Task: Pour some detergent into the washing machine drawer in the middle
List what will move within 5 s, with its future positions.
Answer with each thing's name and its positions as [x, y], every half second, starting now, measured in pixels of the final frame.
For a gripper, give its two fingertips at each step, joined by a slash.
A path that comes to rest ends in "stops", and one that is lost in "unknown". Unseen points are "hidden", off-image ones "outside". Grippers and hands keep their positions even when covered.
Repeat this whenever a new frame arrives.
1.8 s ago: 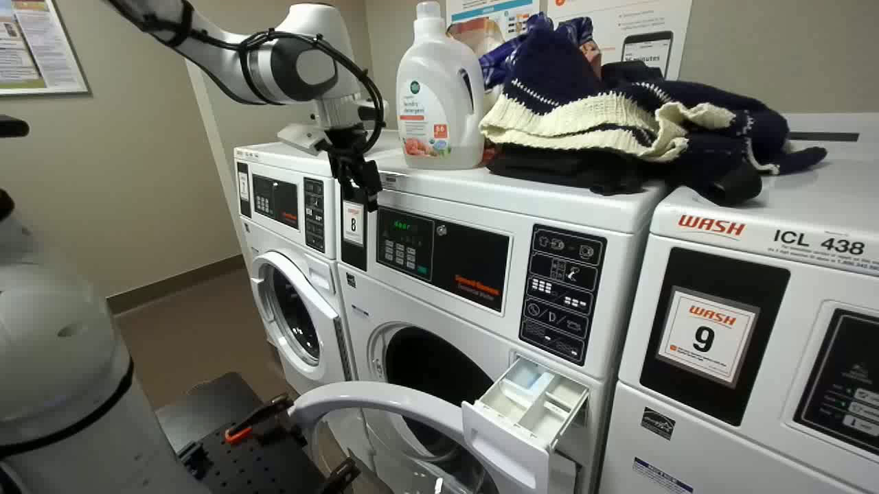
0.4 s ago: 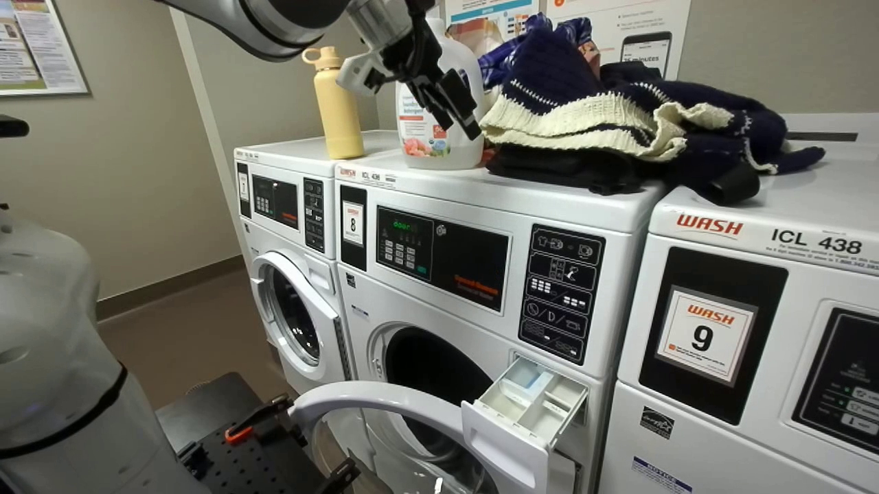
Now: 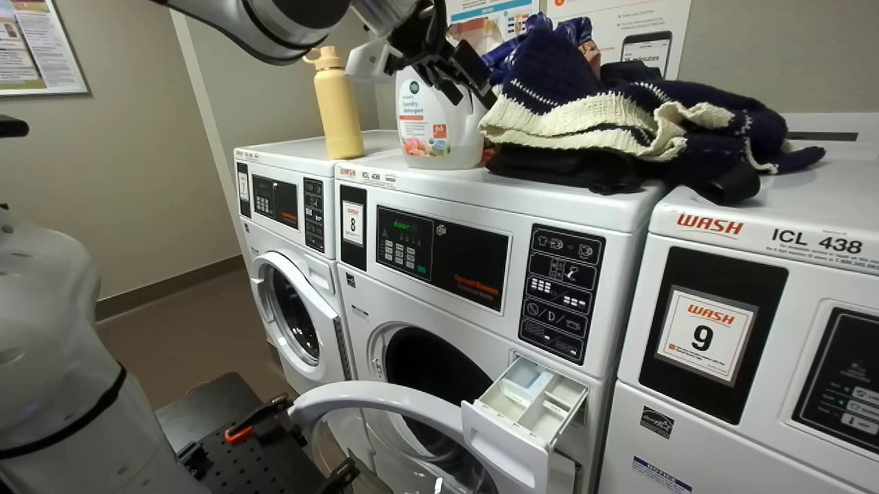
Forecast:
white laundry detergent bottle: [441, 96] [441, 96] [441, 96] [441, 96] [441, 96] [443, 96] [444, 95] [447, 94] [452, 91] [461, 81] [474, 64]
gripper: [491, 103]/[460, 100] [496, 85]/[458, 91] [491, 87]/[449, 97] [503, 89]/[462, 97] [510, 81]/[468, 89] [513, 74]/[471, 83] [508, 77]/[475, 82] [494, 87]/[482, 88] [500, 89]/[489, 88] [508, 69]/[497, 67] [500, 12]/[489, 12]

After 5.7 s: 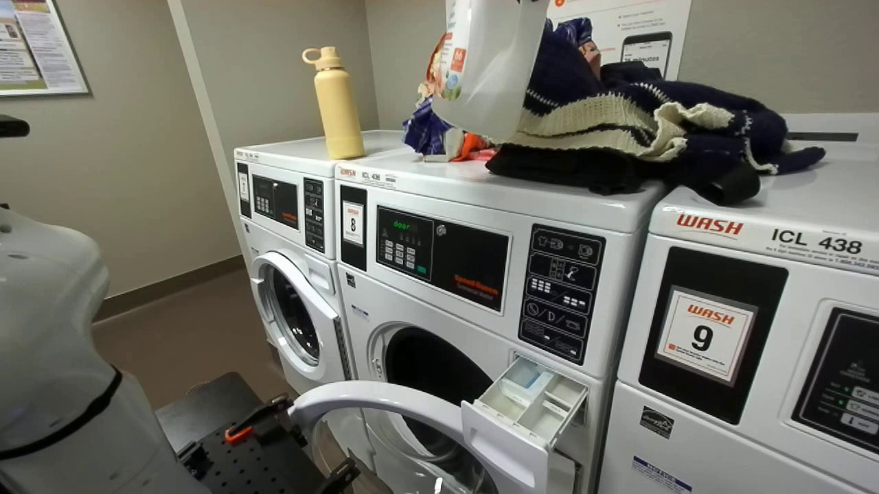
white laundry detergent bottle: [492, 38] [516, 97] [540, 156] [554, 214] [548, 272] [544, 320] [547, 336] [547, 363] [578, 361] [605, 365] [630, 373]
gripper: outside [574, 49]/[562, 54] [590, 119]/[578, 125] [602, 157]/[588, 166] [591, 223]/[576, 232] [578, 254]/[565, 264] [571, 234]/[559, 252] [551, 229]/[540, 251] [558, 218]/[548, 242] [580, 210]/[572, 234] [589, 219]/[583, 242]

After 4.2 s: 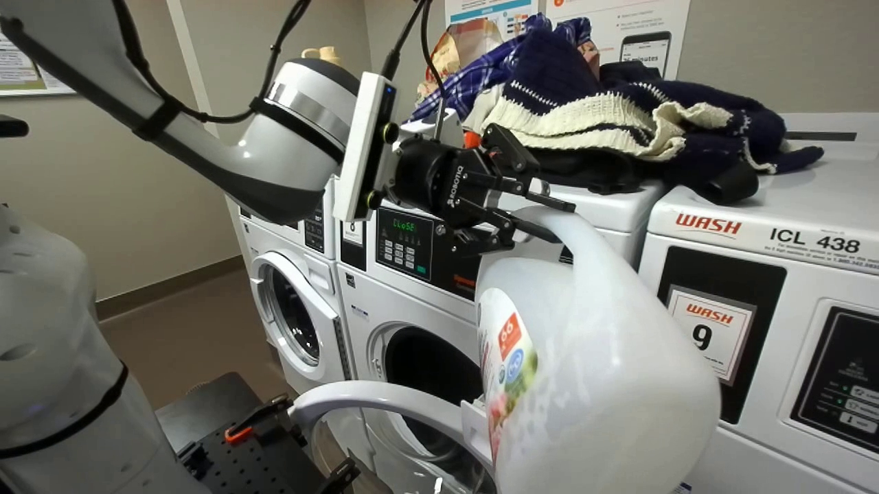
white laundry detergent bottle: [591, 360] [615, 368] [639, 376] [654, 400] [671, 400] [692, 382] [700, 355] [702, 339] [704, 325] [706, 311] [708, 326]
gripper: [568, 213]/[559, 237] [585, 209]/[577, 233] [594, 232]/[587, 254] [603, 268]/[597, 290] [609, 271]/[604, 292] [616, 256]/[613, 277] [617, 238]/[615, 258] [610, 232]/[610, 251] [611, 220]/[612, 238] [613, 217]/[614, 235] [619, 213]/[620, 233]

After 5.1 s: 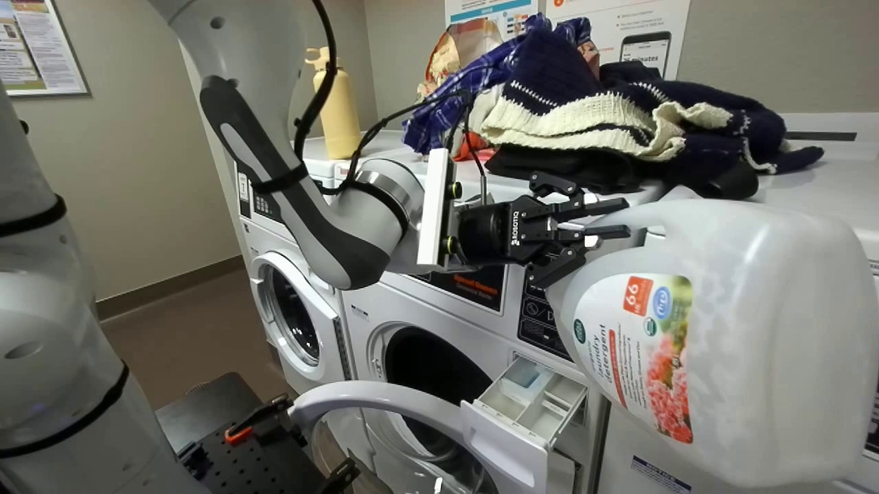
white laundry detergent bottle: [709, 331] [711, 350] [698, 324] [626, 256] [566, 170] [512, 75] [477, 42] [458, 64] [438, 86] [439, 93] [444, 97]
gripper: [624, 211]/[624, 232] [631, 208]/[630, 232] [628, 170]/[628, 200] [610, 121]/[608, 154] [560, 32]/[559, 59] outside outside [444, 28]/[438, 33] [451, 59]/[445, 63] [458, 63]/[448, 67] [452, 36]/[427, 47]

